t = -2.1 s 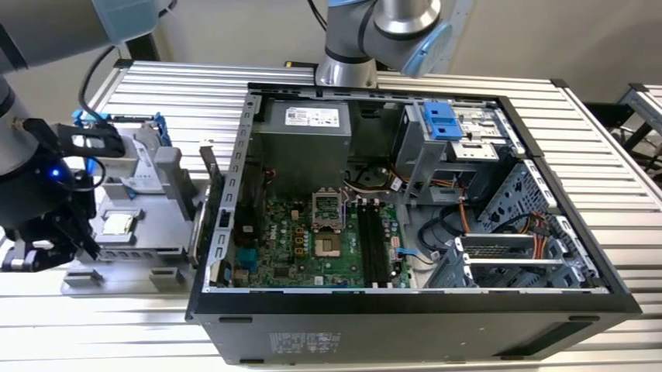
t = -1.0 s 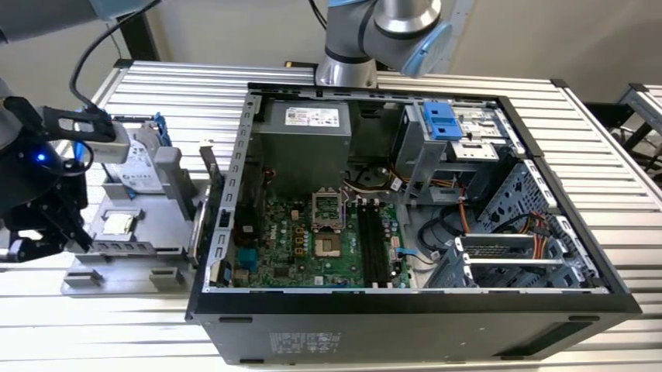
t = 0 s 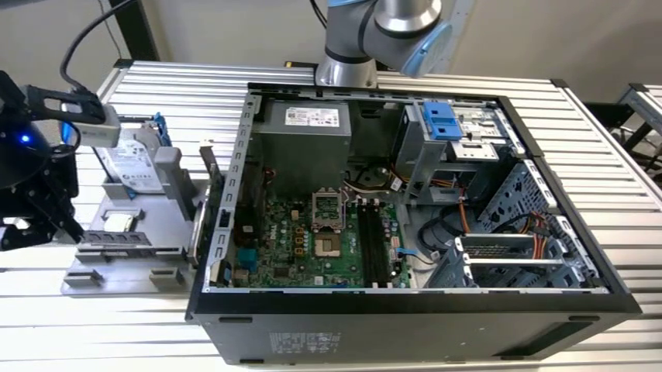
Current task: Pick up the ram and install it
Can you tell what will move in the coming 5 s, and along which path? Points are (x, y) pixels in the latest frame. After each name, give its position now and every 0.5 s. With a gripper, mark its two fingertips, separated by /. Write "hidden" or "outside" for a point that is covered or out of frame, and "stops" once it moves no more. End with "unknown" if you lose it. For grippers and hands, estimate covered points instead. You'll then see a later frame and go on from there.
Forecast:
RAM stick: (90, 238) (83, 229) (75, 219) (66, 209) (56, 197) (49, 189) (48, 187) (49, 187) (57, 187) (65, 187) (73, 187)
gripper: (71, 237)/(71, 237) (64, 228)/(64, 228) (55, 218)/(55, 218) (46, 208)/(46, 208) (34, 195)/(34, 195) (25, 185)/(25, 185) (25, 185)/(25, 185) (25, 185)/(25, 185) (30, 185)/(30, 185) (41, 185)/(41, 185) (54, 185)/(54, 185)

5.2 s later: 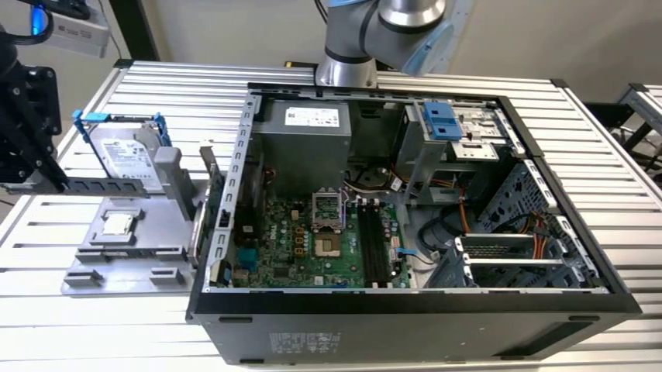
RAM stick: (77, 187) (85, 187) (93, 186) (101, 186) (119, 186) (138, 187) (155, 187) (171, 187) (187, 187) (210, 187) (232, 187)
gripper: (58, 185)/(58, 185) (64, 185)/(64, 185) (71, 184)/(71, 184) (82, 184)/(82, 184) (97, 184)/(97, 184) (119, 185)/(119, 185) (138, 185)/(138, 185) (151, 185)/(151, 185) (171, 185)/(171, 185) (191, 186)/(191, 186) (214, 186)/(214, 186)

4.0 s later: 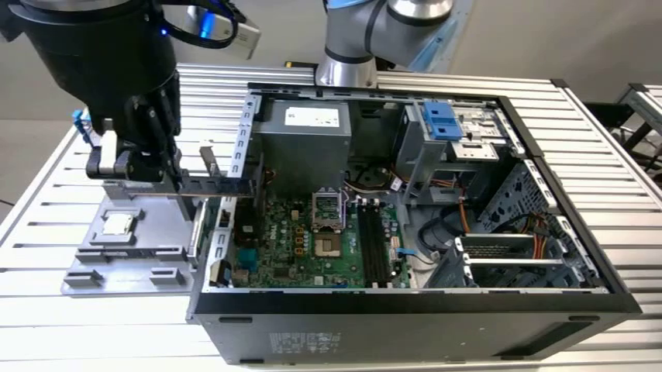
RAM stick: (187, 187) (210, 187) (232, 187) (255, 187) (277, 187) (300, 187) (322, 187) (345, 187) (368, 187) (391, 187) (413, 188)
gripper: (171, 185)/(171, 185) (191, 186)/(191, 186) (214, 186)/(214, 186) (238, 186)/(238, 186) (261, 187)/(261, 187) (284, 187)/(284, 187) (306, 187)/(306, 187) (328, 188)/(328, 188) (350, 188)/(350, 188) (372, 188)/(372, 188) (394, 189)/(394, 189)

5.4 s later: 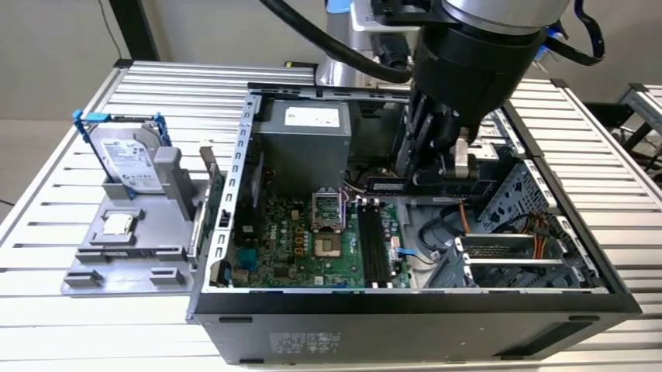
RAM stick: (430, 188) (438, 188) (439, 185) (438, 179) (432, 163) (429, 151) (426, 146) (424, 143) stops
gripper: (410, 189)/(410, 189) (422, 189)/(422, 189) (422, 189)/(422, 189) (419, 180)/(419, 180) (415, 165)/(415, 165) (411, 152)/(411, 152) (409, 146)/(409, 146) (407, 141)/(407, 141) stops

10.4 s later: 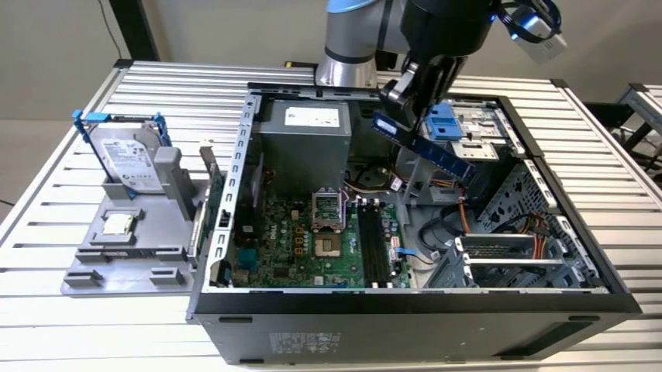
RAM stick: (423, 147) (424, 148) (422, 148) (421, 149) (420, 150) (417, 150) (416, 151) stops

